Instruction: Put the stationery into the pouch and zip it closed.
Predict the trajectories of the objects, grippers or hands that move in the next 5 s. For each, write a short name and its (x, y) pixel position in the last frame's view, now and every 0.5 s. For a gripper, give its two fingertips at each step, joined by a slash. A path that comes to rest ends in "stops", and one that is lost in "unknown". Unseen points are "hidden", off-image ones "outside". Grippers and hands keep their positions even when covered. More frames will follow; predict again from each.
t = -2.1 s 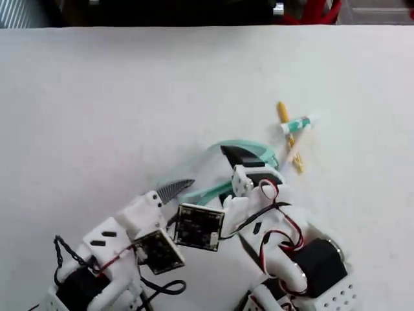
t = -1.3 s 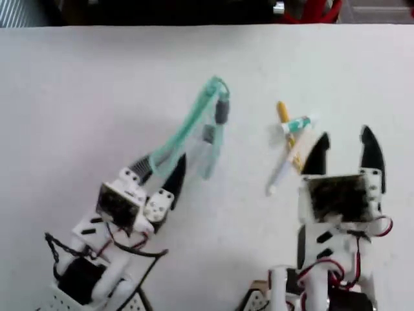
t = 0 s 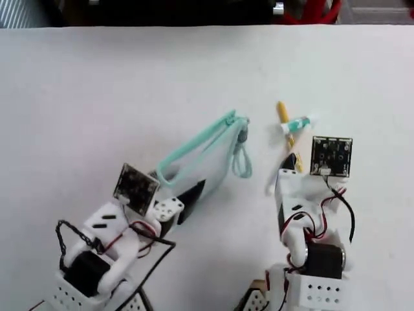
translucent pouch with teal zipper: (201, 167) (194, 163) (191, 161) stops
pale pink pen: (290, 159) (290, 159) (290, 159) (290, 159) (290, 159) (308, 158) (286, 107) (221, 72) (153, 71) (159, 104) (177, 132)
green and white glue stick: (299, 124) (299, 124) (299, 124) (299, 124) (296, 126) (301, 130) hidden hidden (330, 173) stops
left gripper: (163, 170)/(206, 179) (158, 166)/(199, 172) stops
right gripper: (293, 153)/(335, 155) (303, 135)/(339, 137) (298, 129)/(330, 133) (287, 132)/(314, 137) (296, 135)/(309, 138) (314, 129)/(325, 133) (278, 95)/(295, 93) (205, 64)/(226, 56) (136, 64)/(154, 51) (142, 95)/(160, 79) (171, 112)/(195, 92)

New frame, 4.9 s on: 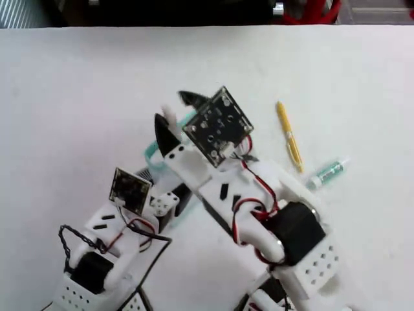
yellow pen: (290, 137) (290, 137) (290, 137) (289, 137) (292, 135) (289, 86) (255, 76) (185, 82) (148, 105) (182, 133) (190, 157)
right gripper: (157, 113)/(179, 91) (231, 104)/(262, 94) (285, 109)/(320, 102) (283, 121)/(304, 117) (286, 121)/(295, 119) (285, 80)/(296, 77) (249, 76)/(262, 71) (174, 82)/(188, 73) (135, 101)/(147, 91) (173, 122)/(197, 102) (246, 98)/(290, 82)

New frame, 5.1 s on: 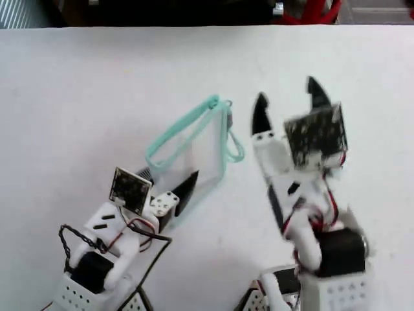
green and white glue stick: hidden hidden (330, 173) (333, 173) hidden hidden hidden (175, 124) (178, 127) (189, 139) hidden
left gripper: (156, 166)/(199, 170) (156, 166)/(199, 170) (156, 166)/(199, 170) (158, 167)/(200, 172) (158, 167)/(201, 172) (160, 168)/(202, 175) (162, 169)/(202, 177) (163, 170)/(203, 179) (162, 169)/(201, 178) (162, 168)/(198, 175) (159, 165)/(191, 168)
right gripper: (262, 92)/(310, 76) (294, 131)/(332, 129) (321, 163)/(348, 173) (333, 160)/(348, 167) (341, 124)/(359, 127) (277, 123)/(294, 120) (212, 122)/(230, 112) (161, 123)/(179, 107) (165, 128)/(184, 112) (199, 131)/(225, 117) (259, 117)/(302, 110)

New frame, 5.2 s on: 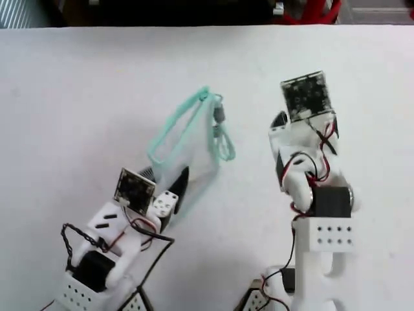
translucent pouch with teal zipper: (186, 155) (192, 158) (199, 160) (201, 161) (201, 161) (201, 161) (201, 161) (202, 161) (203, 161) (197, 160) (193, 162)
yellow pen: (190, 160) (197, 157) (204, 155) (206, 154) (206, 154) (206, 154) (206, 154) (208, 154) (209, 153) hidden hidden
left gripper: (158, 165)/(188, 166) (166, 168)/(190, 172) (174, 172)/(192, 178) (177, 173)/(193, 181) (177, 173)/(193, 181) (177, 173)/(193, 181) (177, 173)/(193, 181) (178, 173)/(194, 182) (179, 173)/(195, 183) (176, 170)/(193, 179) (173, 169)/(190, 176)
right gripper: (283, 111)/(332, 107) (267, 124)/(313, 116) (252, 137)/(293, 126) (239, 142)/(274, 130) (228, 141)/(257, 131) (230, 136)/(255, 126) (234, 129)/(257, 118) (242, 124)/(259, 115) (247, 117)/(257, 109) (221, 114)/(232, 104) (200, 126)/(211, 114)

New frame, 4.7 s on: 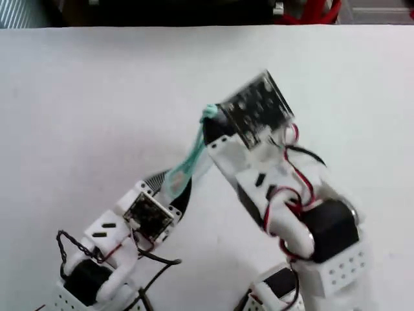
translucent pouch with teal zipper: (193, 161) (193, 162) (193, 164) (190, 164) (184, 162) (183, 159) (186, 158) (189, 152) (191, 144) (194, 136) (193, 128)
pale pink pen: (182, 176) (181, 177) (179, 179) (175, 179) (167, 176) hidden hidden hidden hidden hidden hidden
left gripper: (175, 169)/(191, 176) (173, 169)/(189, 177) (171, 169)/(187, 178) (164, 169)/(185, 179) (149, 168)/(182, 179) (161, 167)/(182, 173) (172, 164)/(188, 168) (172, 156)/(188, 162) (170, 147)/(187, 155) (167, 139)/(186, 148) (164, 131)/(182, 136)
right gripper: (206, 116)/(217, 104) (197, 132)/(207, 121) (188, 148)/(197, 138) (183, 153)/(191, 144) (183, 141)/(191, 132) (188, 136)/(195, 126) (190, 142)/(198, 132) (194, 143)/(202, 133) (198, 141)/(206, 132) (203, 140)/(211, 131) (225, 149)/(256, 121)

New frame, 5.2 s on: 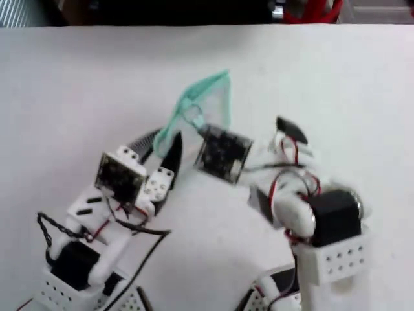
translucent pouch with teal zipper: (192, 125) (186, 121) (177, 160) (168, 200) (166, 200) (157, 202) (158, 202) (181, 190) (219, 169) (218, 162) (203, 168)
yellow pen: hidden hidden hidden hidden hidden hidden hidden hidden (241, 150) (232, 149) (224, 157)
green and white glue stick: hidden hidden hidden hidden hidden hidden hidden hidden (225, 153) (214, 153) hidden
left gripper: (163, 128)/(180, 131) (153, 128)/(174, 130) (163, 161)/(174, 172) (173, 195)/(174, 214) (173, 194)/(173, 215) (171, 190)/(171, 220) (168, 190)/(169, 214) (171, 184)/(173, 205) (179, 173)/(178, 196) (176, 168)/(180, 189) (177, 172)/(182, 187)
right gripper: (236, 154)/(278, 117) (270, 187)/(313, 143) (244, 198)/(273, 148) (219, 209)/(232, 154) (216, 204)/(226, 183) (202, 200)/(224, 170) (209, 202)/(223, 172) (214, 206)/(222, 181) (217, 208)/(223, 187) (209, 193)/(216, 172) (206, 190)/(212, 165)

